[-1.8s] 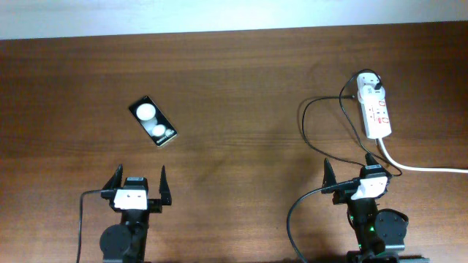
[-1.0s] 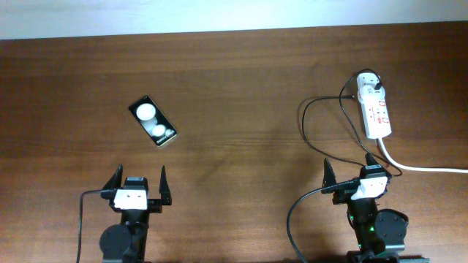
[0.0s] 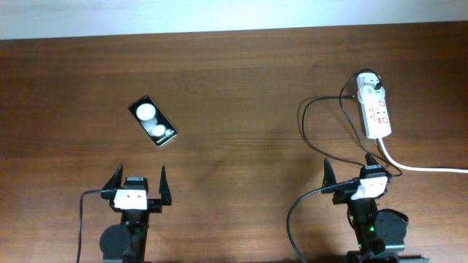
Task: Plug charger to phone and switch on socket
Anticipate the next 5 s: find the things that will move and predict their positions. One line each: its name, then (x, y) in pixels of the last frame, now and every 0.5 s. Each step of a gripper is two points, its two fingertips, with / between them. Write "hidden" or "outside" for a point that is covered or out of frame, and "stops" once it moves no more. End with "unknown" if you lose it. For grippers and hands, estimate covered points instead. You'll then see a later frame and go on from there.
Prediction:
robot's left gripper: (123, 166)/(163, 167) (124, 170)/(163, 171) (105, 178)/(151, 179) (104, 152)/(151, 155) (134, 159)/(175, 165) (123, 163)/(162, 153) (106, 158)/(145, 138) (124, 131)/(153, 106) (134, 114)/(161, 94) (137, 124)/(164, 106) (141, 129)/(167, 113)

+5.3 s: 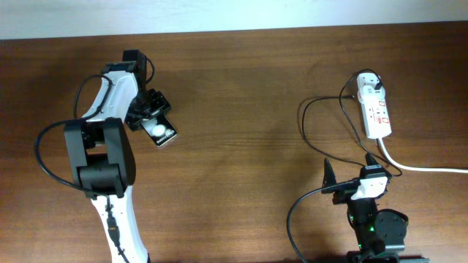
black smartphone: (153, 121) (154, 123) (154, 125) (148, 118) (137, 124) (124, 142) (183, 151) (199, 150) (212, 145) (219, 145) (221, 144)
robot's left gripper: (143, 127)/(165, 113) (143, 132)/(169, 116) (146, 130)/(165, 118) (144, 128)/(164, 116) (113, 117)/(138, 100) (114, 152)/(140, 133) (172, 158)/(191, 143) (187, 155)/(208, 142) (209, 151)/(228, 136) (211, 150)/(230, 135) (214, 152)/(231, 134)
robot's right gripper: (327, 159)/(366, 155) (327, 159)/(366, 155) (327, 159)/(366, 155) (327, 159)/(366, 154) (327, 159)/(366, 154) (327, 159)/(366, 154) (327, 159)/(366, 154) (302, 175)/(321, 165) (292, 192)/(297, 186) (299, 180)/(315, 182) (259, 168)/(289, 169)

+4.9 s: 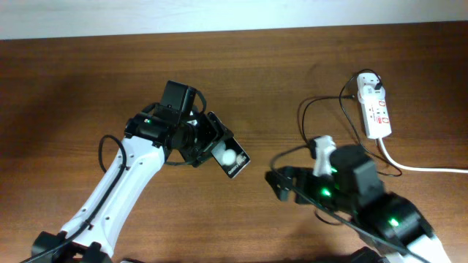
black smartphone: (221, 145) (220, 138) (222, 133) (226, 132) (228, 131) (231, 134) (235, 139) (222, 150) (212, 157) (208, 158) (208, 154)
robot's left gripper: (213, 152)/(231, 134) (217, 146)/(232, 126) (215, 140)/(228, 119) (223, 140)/(235, 117) (225, 140)/(235, 117) (202, 142)/(219, 113) (118, 203)/(154, 185) (172, 185)/(184, 163) (198, 178)/(197, 148) (212, 159)/(211, 143) (209, 150)/(209, 145)
robot's right gripper: (271, 177)/(299, 179) (239, 146)/(267, 152) (233, 140)/(254, 143) (235, 136)/(248, 138) (239, 135)/(242, 135) (240, 138)/(240, 138) (252, 143)/(252, 143) (236, 154)/(236, 154) (225, 154)/(225, 154) (218, 161)/(218, 161) (219, 156)/(219, 156)

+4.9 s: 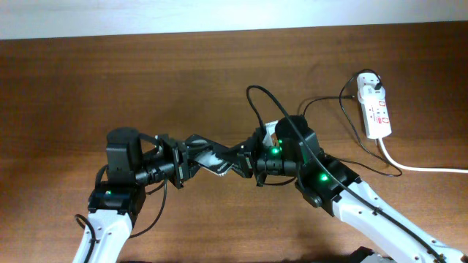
black smartphone: (208, 155) (206, 152) (190, 163) (187, 187) stops
black charger cable: (348, 126) (348, 126) (348, 126) (348, 126) (348, 126) (348, 126) (348, 126) (345, 127) (327, 133) stops
robot's left gripper: (210, 153)/(209, 145) (208, 146)/(208, 146) (186, 157)/(186, 157) (186, 181)/(187, 181) stops
robot's right gripper: (218, 158)/(219, 158) (218, 153)/(220, 158) (230, 159)/(237, 173) (286, 184)/(311, 212) (292, 170)/(320, 193) (308, 94)/(338, 116) (314, 82)/(334, 101) (306, 101)/(311, 104) (239, 130)/(262, 128) (271, 102)/(292, 108) (273, 106)/(277, 107)

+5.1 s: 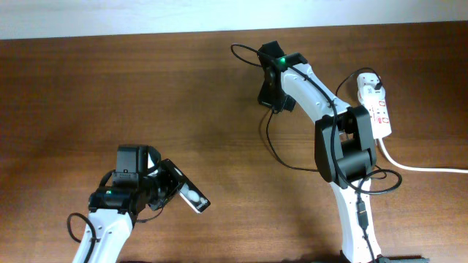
black smartphone: (185, 186) (192, 186) (206, 163) (215, 149) (218, 149) (220, 150) (220, 149) (219, 149) stops
black charger cable: (328, 134) (340, 138) (341, 153) (333, 171) (328, 178) (328, 177) (328, 178) (327, 178) stops
robot's left gripper: (183, 181)/(183, 181) (189, 182)/(189, 182) (210, 150)/(210, 150) (218, 141)/(218, 141) (224, 143)/(224, 143) (224, 142)/(224, 142) stops
robot's right gripper: (275, 106)/(275, 106) (286, 101)/(286, 101) (334, 174)/(335, 174) (272, 206)/(272, 205) (251, 212)/(251, 212) (252, 205)/(253, 205) (251, 209)/(251, 208) (250, 208)/(251, 208) (250, 208)/(250, 208) (246, 206)/(247, 206) (242, 205)/(243, 205)

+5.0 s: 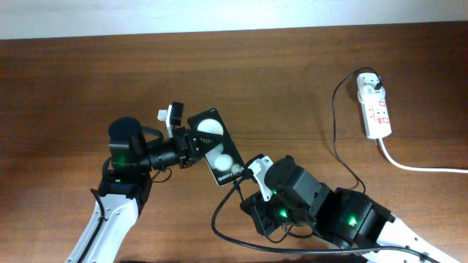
black smartphone: (216, 147) (219, 150) (218, 149) (218, 147) (227, 143) (239, 131) (250, 123) (252, 130) (254, 136) (254, 138) (253, 140)
robot's left gripper: (222, 140)/(222, 140) (224, 142)/(224, 142) (222, 141)/(222, 141) (223, 141)/(223, 141) (230, 143)/(230, 143) (243, 143)/(243, 143) (257, 113)/(257, 113) (257, 125)/(257, 125) (260, 132)/(260, 132) (258, 132)/(272, 126) (248, 135)/(272, 127)
robot's right gripper: (242, 205)/(243, 205) (239, 204)/(244, 201) (235, 199)/(235, 199) (231, 198)/(231, 198) (230, 201)/(239, 194) (257, 216)/(275, 200) (264, 225)/(288, 204) (264, 227)/(293, 203) stops

